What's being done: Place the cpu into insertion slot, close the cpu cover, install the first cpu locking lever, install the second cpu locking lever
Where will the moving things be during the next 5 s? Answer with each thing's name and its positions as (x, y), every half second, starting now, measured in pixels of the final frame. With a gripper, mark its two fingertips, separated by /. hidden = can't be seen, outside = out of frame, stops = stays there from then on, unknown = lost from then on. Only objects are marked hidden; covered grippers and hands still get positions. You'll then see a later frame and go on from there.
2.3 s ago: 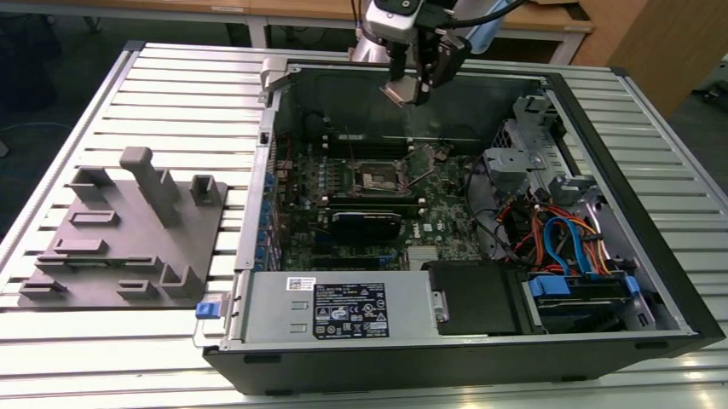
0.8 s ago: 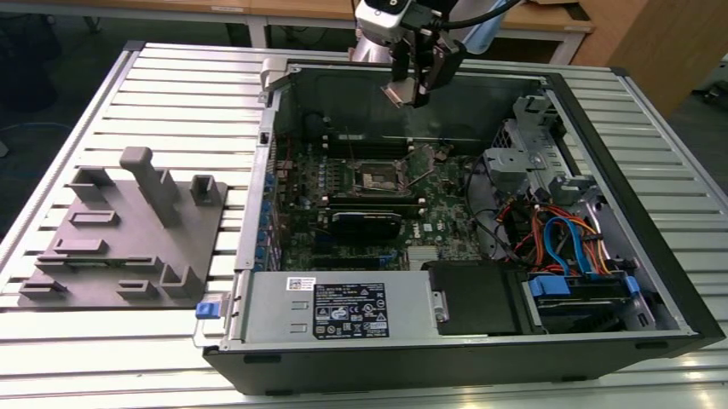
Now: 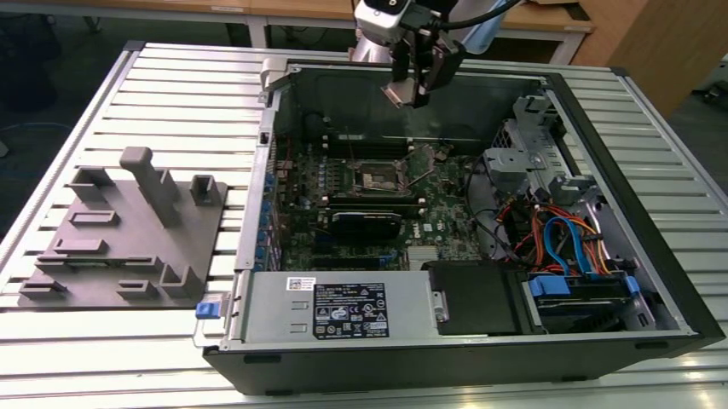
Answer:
silver square CPU: (400, 91) (400, 93) (399, 95) (399, 97) (399, 98) (398, 100) (397, 101) stops
gripper: (415, 117)/(397, 96) (414, 119)/(397, 98) (413, 121)/(398, 99) (412, 122)/(398, 100) (410, 123)/(397, 101) (409, 125)/(396, 103) (407, 127)/(396, 105) (406, 129)/(396, 106) stops

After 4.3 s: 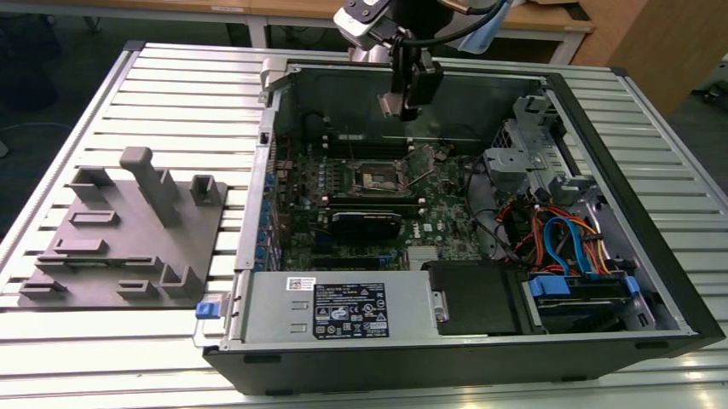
silver square CPU: (396, 105) (396, 105) (395, 106) (395, 106) (395, 107) (395, 107) (395, 107) (394, 110) (393, 113) (393, 116) (392, 119)
gripper: (404, 130)/(396, 108) (403, 131)/(396, 108) (403, 132)/(396, 109) (403, 132)/(396, 109) (403, 133)/(396, 110) (403, 133)/(395, 110) (403, 133)/(395, 110) (401, 136)/(395, 113) (400, 139)/(394, 117) stops

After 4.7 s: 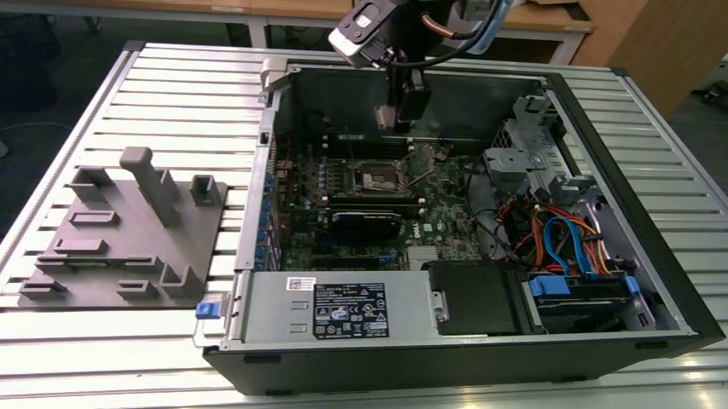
silver square CPU: (392, 117) (391, 121) (390, 124) (389, 128) (389, 131) (389, 134) (389, 134) (388, 136) (388, 139) stops
gripper: (398, 142)/(393, 120) (396, 144)/(391, 122) (395, 147)/(390, 125) (394, 152)/(389, 130) (393, 156)/(389, 134) (393, 158)/(389, 136) (393, 159)/(389, 137) (393, 159)/(389, 137) (392, 162)/(388, 140) (392, 167)/(388, 145) (392, 169)/(387, 148)

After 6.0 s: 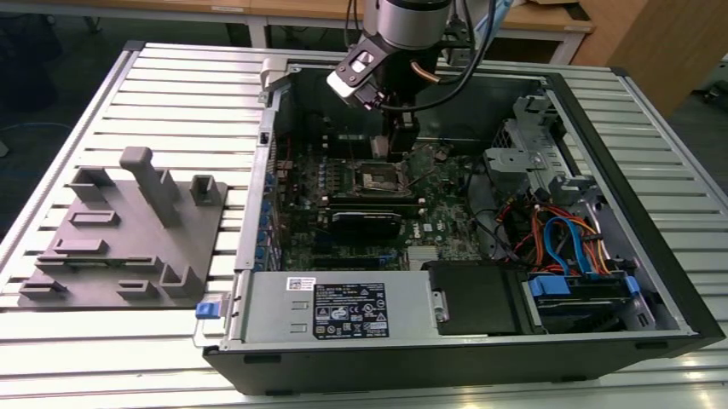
silver square CPU: (387, 147) (387, 147) (386, 150) (386, 155) (385, 158) (383, 162) (383, 164) stops
gripper: (392, 170)/(387, 148) (392, 170)/(387, 148) (391, 173)/(387, 151) (390, 177)/(386, 156) (390, 181)/(386, 160) (388, 185)/(384, 164) (386, 187)/(383, 166) stops

